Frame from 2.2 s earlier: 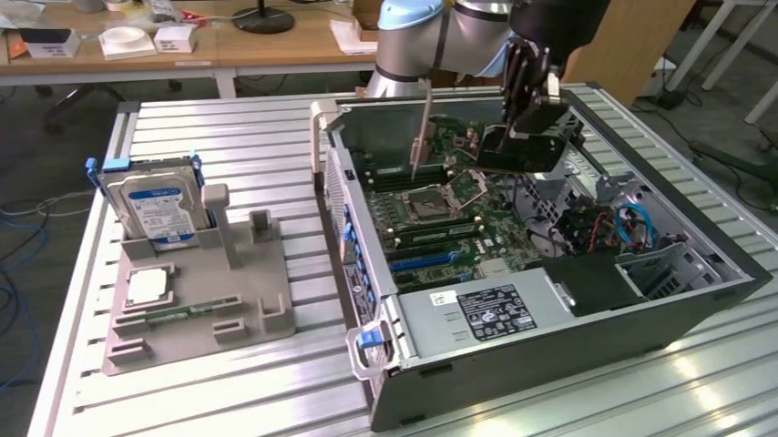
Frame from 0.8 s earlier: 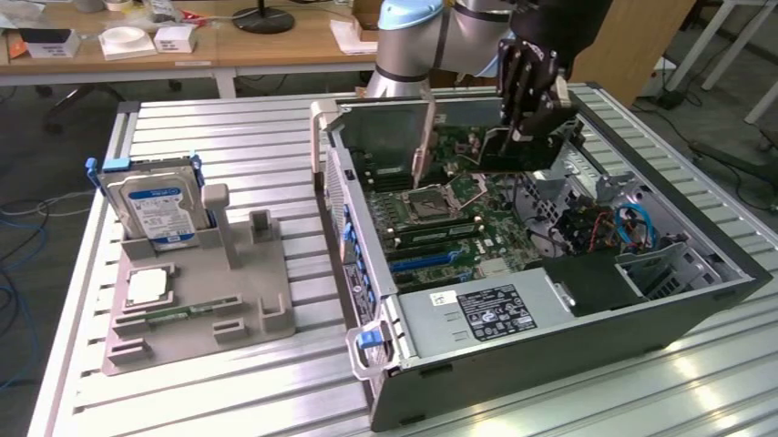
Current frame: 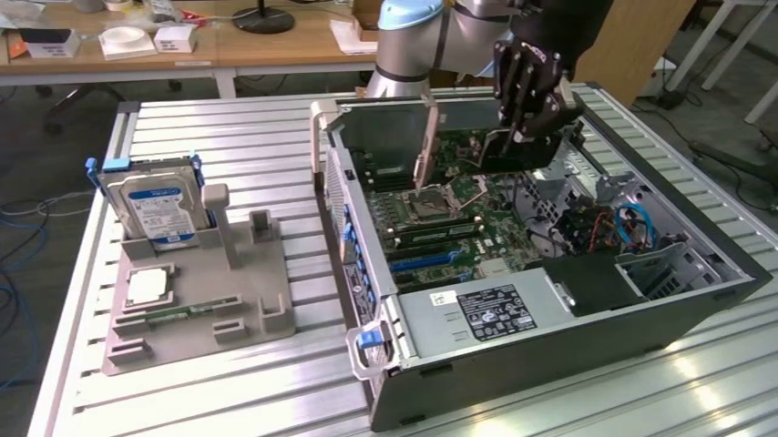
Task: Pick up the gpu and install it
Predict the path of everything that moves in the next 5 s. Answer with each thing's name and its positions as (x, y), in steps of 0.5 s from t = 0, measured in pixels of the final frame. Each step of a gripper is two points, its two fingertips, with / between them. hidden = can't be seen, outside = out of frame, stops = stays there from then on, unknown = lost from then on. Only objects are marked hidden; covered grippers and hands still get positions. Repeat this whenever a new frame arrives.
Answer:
green graphics card with black cooler: (489, 152) (489, 154) (489, 156) (488, 157) (485, 161) (481, 168) (476, 174) (468, 181) (462, 187) (458, 194) (455, 200)
gripper: (503, 148)/(509, 158) (502, 149)/(509, 158) (501, 149)/(508, 159) (501, 151)/(508, 161) (498, 157)/(506, 166) (496, 163)/(503, 173) (493, 170)/(499, 179) (482, 177)/(487, 186) (475, 182)/(481, 192) (472, 188)/(478, 197) (470, 193)/(475, 203)

